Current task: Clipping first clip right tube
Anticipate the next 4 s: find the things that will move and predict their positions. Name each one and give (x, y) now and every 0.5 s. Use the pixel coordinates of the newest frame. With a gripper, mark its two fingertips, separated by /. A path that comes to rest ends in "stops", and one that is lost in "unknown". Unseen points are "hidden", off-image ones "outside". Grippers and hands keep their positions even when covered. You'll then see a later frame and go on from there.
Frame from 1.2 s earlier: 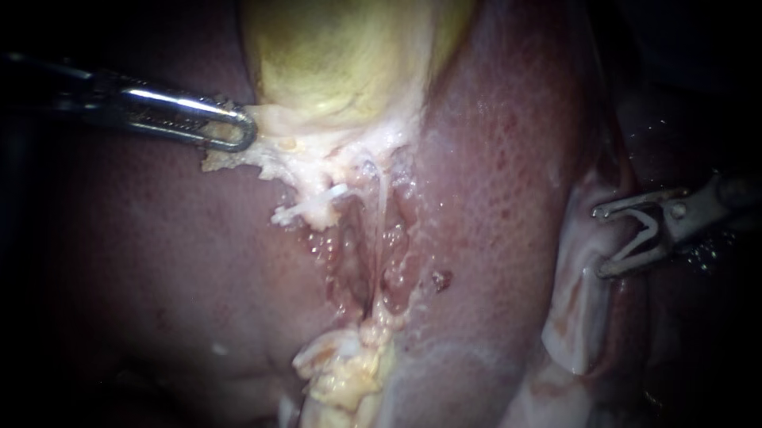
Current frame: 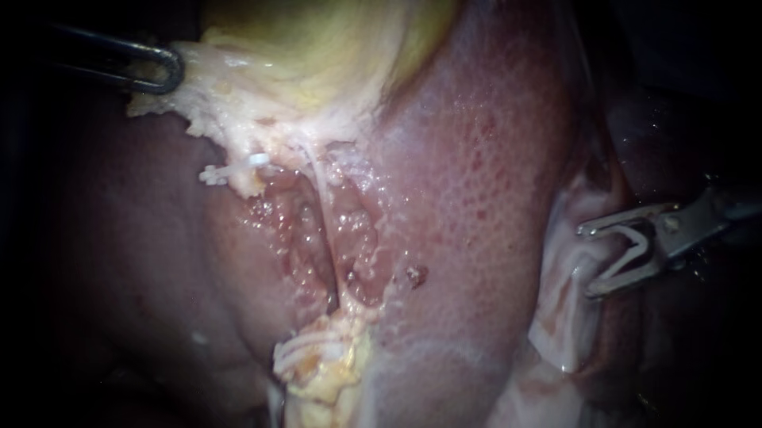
white surgical clip: (623, 253) (523, 277) (425, 298) (388, 282) (349, 272) (329, 291) (322, 326) (326, 333) (335, 326)
thin pale tube: (331, 232) (332, 233) (332, 234) (332, 234) (333, 233) (329, 234) (323, 246) (324, 252) (330, 250)
right gripper: (579, 229)/(587, 292) (476, 255)/(481, 320) (380, 276)/(380, 339) (353, 263)/(346, 321) (315, 252)/(305, 305) (291, 268)/(284, 325) (280, 305)/(279, 362) (280, 323)/(282, 360) (287, 325)/(288, 340)

